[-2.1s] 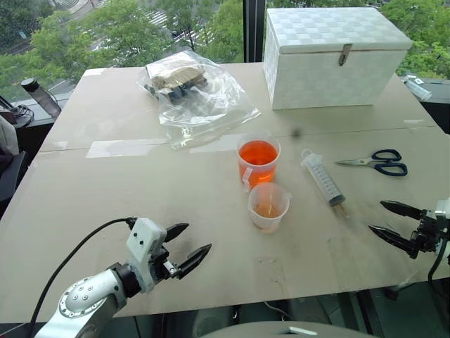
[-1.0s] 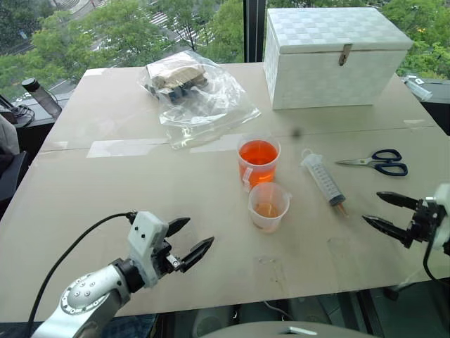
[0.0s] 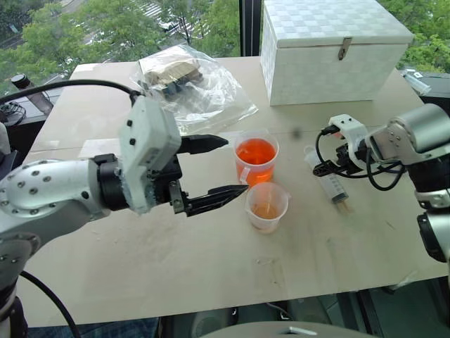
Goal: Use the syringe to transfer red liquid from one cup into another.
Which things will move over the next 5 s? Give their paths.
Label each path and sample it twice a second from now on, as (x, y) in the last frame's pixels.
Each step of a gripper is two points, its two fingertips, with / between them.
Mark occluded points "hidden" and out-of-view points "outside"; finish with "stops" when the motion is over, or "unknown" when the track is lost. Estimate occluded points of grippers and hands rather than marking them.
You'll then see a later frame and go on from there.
clear plastic syringe: (327, 179) (323, 179) (315, 164) (311, 70) (265, 86) (259, 114) (258, 117) (259, 116) (262, 113) (263, 110) (259, 109)
left gripper: (229, 142)/(249, 187) (224, 155)/(245, 194) (216, 151)/(237, 191) (179, 68)/(207, 104) (203, 15)/(232, 52) (235, 40)/(256, 68) (260, 69)/(270, 83) (262, 74)/(269, 82) (266, 66)/(272, 73) (266, 59)/(273, 66) (258, 45)/(270, 51)
right gripper: (333, 158)/(313, 171) (320, 161)/(300, 171) (316, 141)/(299, 150) (316, 44)/(295, 54) (273, 61)/(251, 68) (262, 90)/(243, 104) (260, 95)/(242, 109) (261, 95)/(242, 110) (265, 94)/(246, 106) (265, 93)/(246, 106) (262, 93)/(243, 107)

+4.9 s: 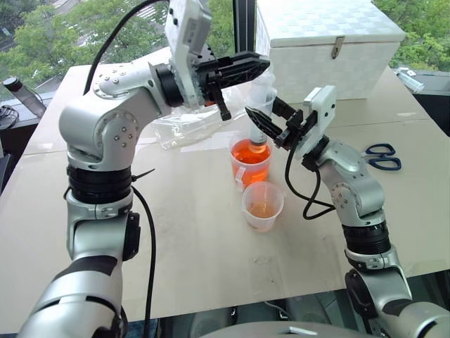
clear plastic syringe: (262, 109) (251, 108) (261, 90) (273, 99) (275, 149) (273, 158) (271, 158) (269, 161) (267, 166) (270, 162) (278, 151)
left gripper: (264, 56)/(271, 63) (236, 0)/(269, 0) (205, 9)/(237, 28) (208, 16)/(235, 48) (249, 30)/(265, 73) (285, 68)/(293, 120) (285, 106)/(292, 127) (281, 111)/(290, 120) (278, 119)/(286, 128) (277, 108)/(288, 128) (274, 99)/(289, 136)
right gripper: (264, 94)/(245, 107) (254, 92)/(234, 106) (266, 76)/(244, 86) (277, 87)/(255, 99) (278, 135)/(259, 155) (275, 143)/(256, 163) (274, 143)/(255, 163) (271, 145)/(252, 165) (269, 147)/(250, 165) (273, 139)/(254, 156) (283, 128)/(263, 143)

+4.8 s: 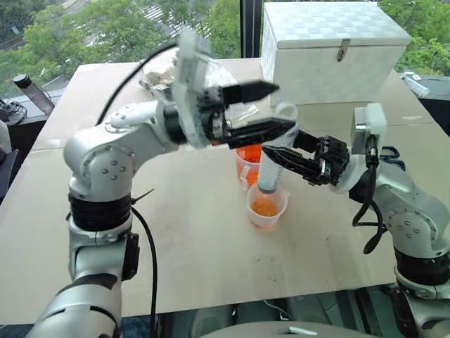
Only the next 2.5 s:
clear plastic syringe: (276, 155) (279, 146) (276, 131) (264, 114) (198, 148) (173, 184)
left gripper: (279, 87)/(296, 123) (266, 117)/(277, 154) (262, 127)/(273, 158) (259, 122)/(269, 142) (199, 156)/(209, 166) (153, 180)/(174, 189)
right gripper: (281, 131)/(262, 147) (286, 123)/(266, 137) (290, 116)/(271, 132) (294, 116)/(283, 142) (326, 140)/(315, 166) (345, 168)/(330, 193)

